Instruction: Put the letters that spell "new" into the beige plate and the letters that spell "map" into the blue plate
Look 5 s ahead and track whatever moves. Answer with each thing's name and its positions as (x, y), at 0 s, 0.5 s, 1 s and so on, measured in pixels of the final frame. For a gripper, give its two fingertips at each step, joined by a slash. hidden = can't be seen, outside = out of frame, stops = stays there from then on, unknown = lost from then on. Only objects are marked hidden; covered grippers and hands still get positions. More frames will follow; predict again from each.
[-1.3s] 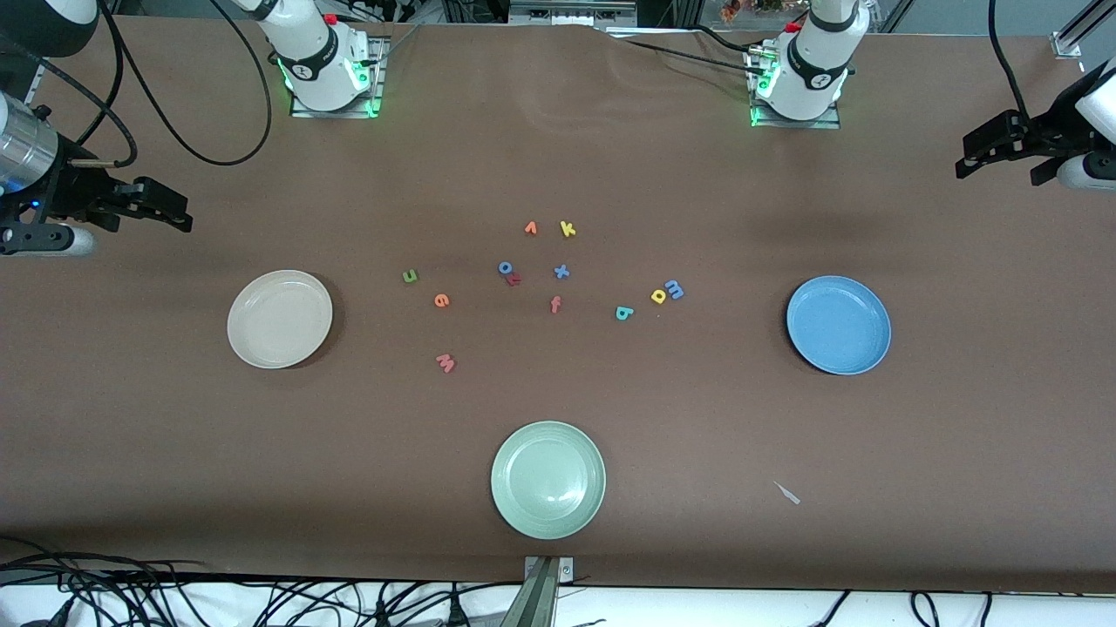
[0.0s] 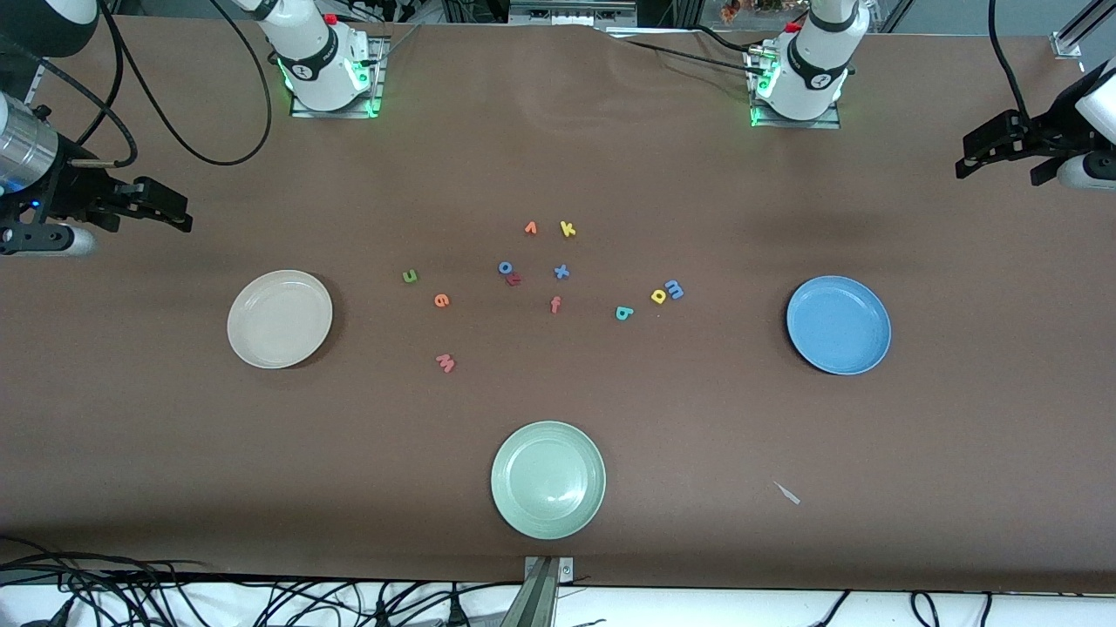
robot's left gripper: (960, 171)/(1030, 177) (960, 171)/(1030, 177) (960, 171)/(1030, 177) (960, 171)/(1030, 177) (959, 171)/(1029, 177) (957, 171)/(1026, 178) (934, 182)/(1000, 190) (849, 229)/(905, 243) (750, 278)/(798, 296) (693, 281)/(736, 300) (661, 275)/(700, 295)
robot's right gripper: (121, 226)/(187, 226) (123, 227)/(189, 227) (161, 240)/(225, 237) (265, 278)/(323, 267) (351, 302)/(403, 292) (389, 299)/(436, 288) (414, 301)/(457, 288) (423, 303)/(463, 291) (428, 304)/(461, 294) (429, 305)/(457, 297) (432, 305)/(452, 300)

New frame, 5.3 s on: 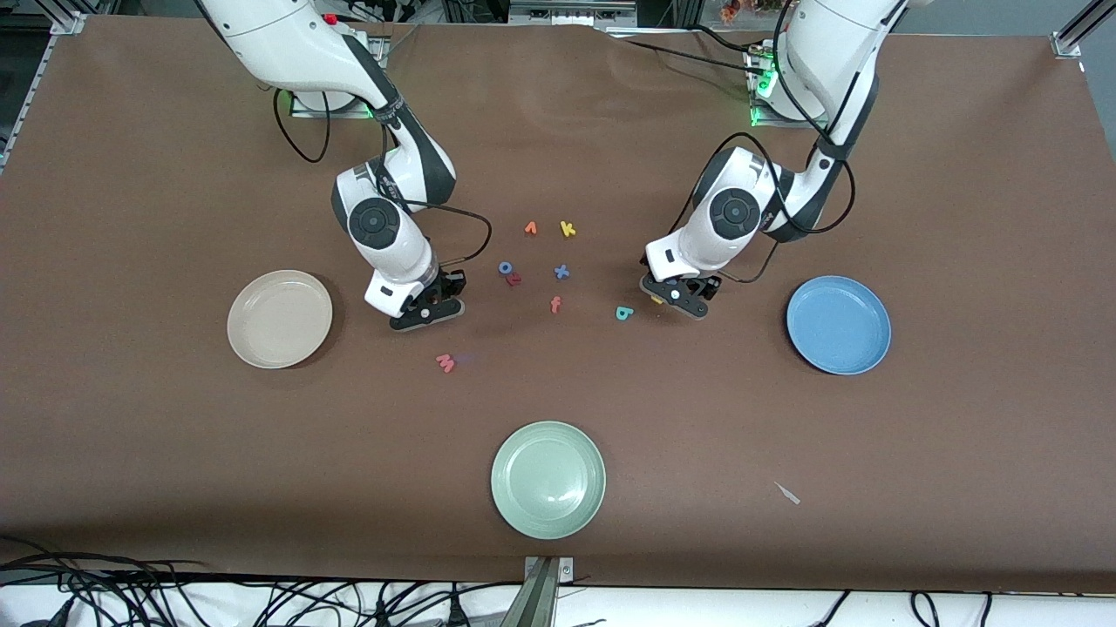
orange letter e: (441, 300) (441, 300) (390, 308) (350, 311) (312, 314) (302, 315) stops
robot's left gripper: (651, 272)/(689, 293) (658, 279)/(686, 296) (666, 286)/(684, 297) (779, 302)/(800, 310) (805, 295)/(831, 306) (777, 297)/(813, 313) (656, 287)/(691, 301) (636, 290)/(668, 302) (642, 292)/(671, 303) (649, 295)/(663, 300) (710, 317)/(724, 323)
robot's right gripper: (434, 305)/(448, 301) (434, 306)/(447, 302) (382, 306)/(396, 304) (314, 307)/(329, 306) (277, 309)/(302, 308) (298, 307)/(345, 306) (355, 292)/(400, 290) (382, 279)/(425, 273) (387, 277)/(426, 270) (393, 278)/(423, 273) (399, 280)/(418, 277)

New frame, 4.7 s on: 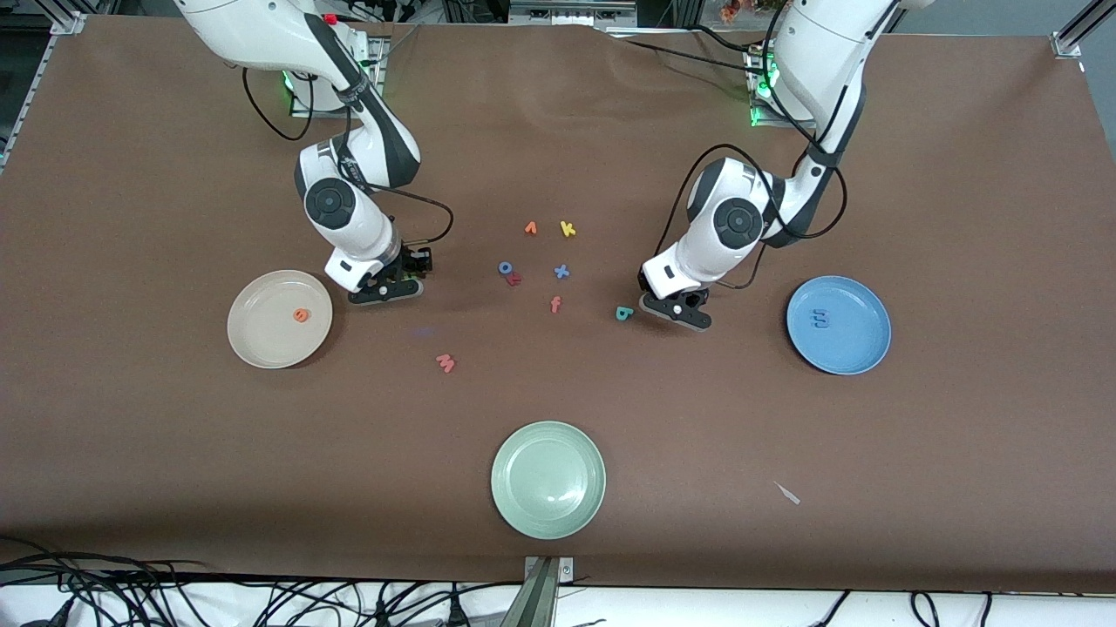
green letter n: (410, 275) (410, 275) hidden hidden hidden hidden (316, 319) stops
teal letter p: (624, 313) (624, 313) (624, 313) (624, 313) (624, 313) hidden hidden hidden hidden hidden (819, 329)
robot's left gripper: (651, 296)/(664, 301) (780, 324)/(793, 331) (822, 319)/(837, 328) (763, 312)/(795, 329) (639, 294)/(672, 306) (616, 304)/(649, 313) (603, 300)/(634, 308) (616, 310)/(634, 315) (624, 318)/(641, 322) (707, 338)/(725, 342) (832, 314)/(848, 320)
robot's right gripper: (396, 279)/(421, 275) (401, 280)/(415, 278) (389, 286)/(401, 285) (318, 304)/(331, 302) (285, 316)/(314, 310) (311, 328)/(356, 312) (374, 340)/(416, 318) (422, 361)/(459, 334) (433, 369)/(468, 341) (440, 371)/(463, 352) (444, 369)/(457, 358)

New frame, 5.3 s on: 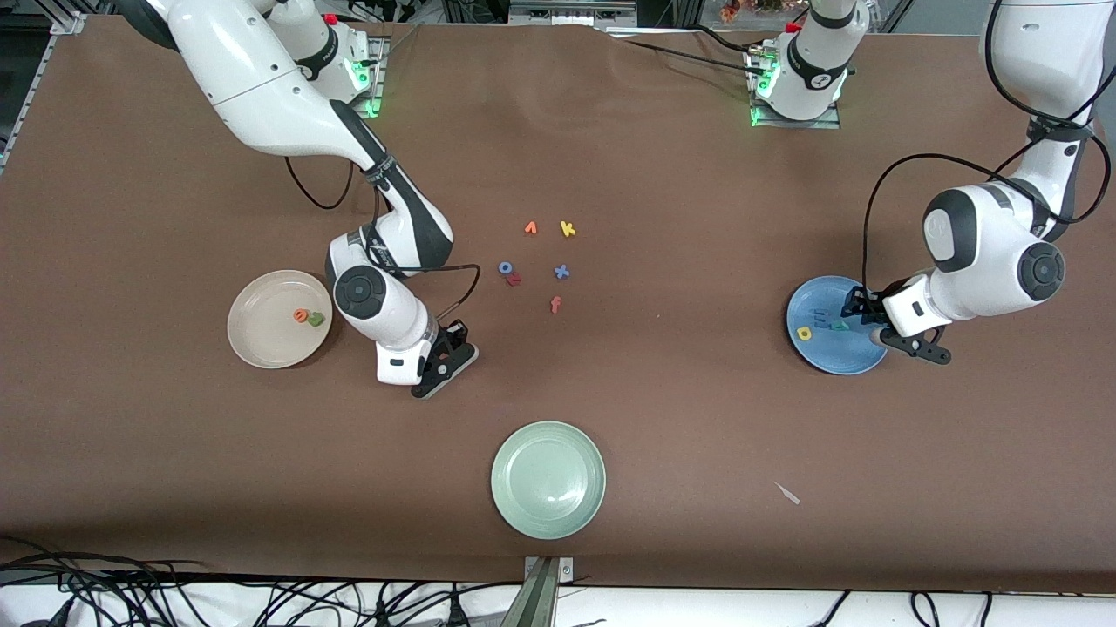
robot's left gripper: (844, 312)/(863, 319) (843, 299)/(886, 316) (881, 265)/(931, 285) (945, 184)/(1014, 201) (909, 164)/(983, 162) (924, 183)/(996, 178) (937, 192)/(1007, 185) (935, 195)/(1006, 188) (939, 195)/(1009, 188) stops
robot's right gripper: (445, 367)/(455, 359) (420, 360)/(431, 352) (338, 343)/(350, 336) (286, 335)/(299, 330) (271, 335)/(315, 323) (287, 300)/(340, 294) (268, 278)/(325, 271) (188, 216)/(251, 214) (138, 178)/(204, 179) (136, 180)/(201, 182) (130, 198)/(196, 200)

